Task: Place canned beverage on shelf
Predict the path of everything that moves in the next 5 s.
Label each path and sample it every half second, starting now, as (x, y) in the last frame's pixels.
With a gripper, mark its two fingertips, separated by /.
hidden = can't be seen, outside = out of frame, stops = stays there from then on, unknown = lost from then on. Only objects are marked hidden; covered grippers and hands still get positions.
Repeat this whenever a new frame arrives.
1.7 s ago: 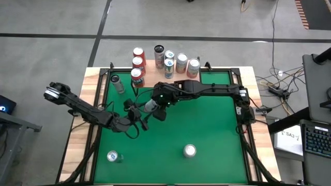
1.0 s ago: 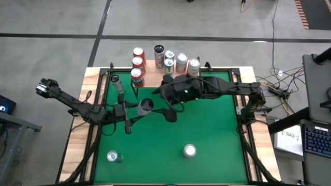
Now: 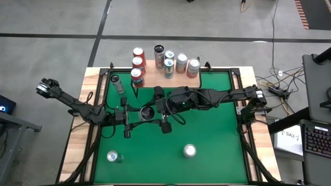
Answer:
silver can with black top: (146, 114) (149, 99) (153, 84) (158, 78) (158, 78) (157, 78) (158, 78) stops
robot's left gripper: (144, 110)/(145, 120) (142, 103)/(145, 118) (131, 95)/(135, 108) (126, 93)/(130, 106) (126, 93)/(130, 106) (126, 93)/(130, 106) (126, 93)/(130, 106) (126, 93)/(130, 106) stops
robot's right gripper: (145, 121)/(143, 108) (144, 113)/(144, 103) (149, 84)/(152, 76) (154, 75)/(161, 70) (149, 75)/(155, 71) (152, 74)/(159, 70) (153, 74)/(161, 69) (153, 72)/(162, 67) (153, 72)/(163, 66) (154, 73)/(163, 66) (157, 91)/(159, 86)

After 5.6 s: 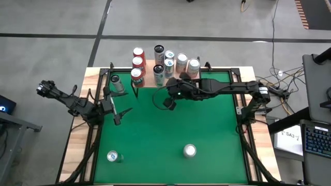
silver can with black top: (159, 75) (159, 75) (159, 75) (158, 73) (158, 72) (158, 72) (159, 70) (159, 69) (159, 68) (159, 67) (160, 65)
robot's right gripper: (167, 89)/(167, 89) (162, 84)/(162, 83) (160, 78)/(160, 78) (160, 78)/(160, 78) (159, 80)/(159, 79) (157, 76)/(157, 76) (159, 77)/(160, 77) (159, 77)/(159, 77) (157, 71)/(157, 71) (157, 70)/(157, 70) (157, 68)/(157, 68)

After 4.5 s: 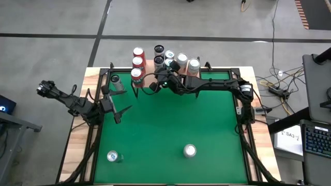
slim green can: (115, 157) (115, 157) (115, 157) (115, 157) (115, 157) (115, 157) (115, 157) (115, 157) (115, 157) (119, 155) (131, 146)
robot's left gripper: (127, 92)/(132, 105) (127, 92)/(132, 105) (129, 94)/(133, 107) (137, 111)/(138, 124) (118, 135)/(119, 147) (113, 147)/(113, 159) (110, 146)/(110, 161) (110, 149)/(112, 165) (113, 149)/(115, 164) (114, 153)/(115, 161) (135, 135)/(137, 143)
robot's right gripper: (157, 70)/(157, 70) (157, 68)/(157, 68) (156, 80)/(156, 79) (172, 89)/(172, 89) (175, 101)/(175, 101) (174, 106)/(174, 105) (173, 111)/(173, 111) (172, 112)/(172, 112) (172, 112)/(172, 112) (173, 114)/(173, 114) (162, 131)/(162, 131)

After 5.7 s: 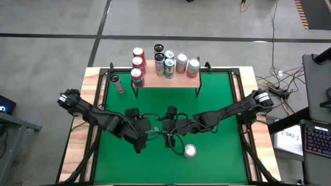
slim green can: (152, 132) (151, 125) (151, 117) (152, 106) (157, 91) (165, 84) (169, 79) stops
robot's left gripper: (145, 124)/(147, 132) (148, 122)/(150, 131) (148, 116)/(151, 130) (143, 105)/(145, 120) (144, 114)/(145, 128) (134, 104)/(137, 118) (129, 100)/(132, 114) stops
robot's right gripper: (155, 131)/(156, 120) (150, 134)/(151, 121) (150, 128)/(151, 120) (154, 107)/(156, 100) (155, 95)/(158, 88) (165, 82)/(170, 78) (165, 81)/(170, 77) (165, 80)/(171, 77) (165, 79)/(172, 75) (165, 78)/(173, 74) (166, 77)/(174, 72)

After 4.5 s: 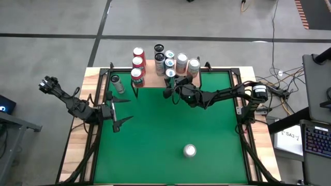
slim green can: (170, 78) (171, 79) (171, 81) (171, 83) (171, 82) (171, 82) (171, 81) (174, 79) (177, 74) stops
robot's left gripper: (131, 101)/(134, 115) (131, 101)/(134, 115) (131, 101)/(134, 115) (131, 101)/(134, 115) (144, 108)/(145, 121) (163, 99)/(164, 103) (171, 90)/(171, 91) (172, 85)/(172, 85) (171, 79)/(171, 79) (166, 91)/(166, 91) (148, 100)/(148, 100)
robot's right gripper: (165, 78)/(173, 74) (166, 77)/(174, 72) (168, 80)/(176, 75) (168, 80)/(172, 77) (169, 79)/(172, 77) (169, 79)/(172, 77) (168, 79)/(171, 77) (170, 76)/(173, 74) (173, 74)/(176, 72) (179, 72)/(181, 71) (173, 71)/(174, 70)

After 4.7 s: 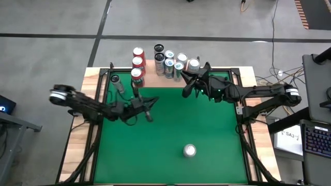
slim green can: (178, 72) (178, 72) (178, 72) (178, 72) (178, 72) (178, 72) (178, 72) (178, 72) (177, 73) (176, 75) (170, 93)
robot's left gripper: (159, 97)/(159, 97) (142, 99)/(142, 99) (135, 97)/(136, 97) (136, 97)/(136, 97) (136, 97)/(136, 97) (136, 98)/(136, 98) (136, 98)/(136, 98) (136, 97)/(136, 97) (136, 98)/(136, 98) (136, 98)/(136, 98) (139, 117)/(139, 117)
robot's right gripper: (180, 72)/(182, 71) (175, 67)/(176, 66) (175, 66)/(178, 64) (174, 67)/(185, 61) (173, 69)/(183, 62) (175, 69)/(185, 63) (174, 72)/(183, 65) (173, 72)/(182, 65) (173, 73)/(181, 67) (173, 75)/(179, 70) (170, 94)/(173, 86)

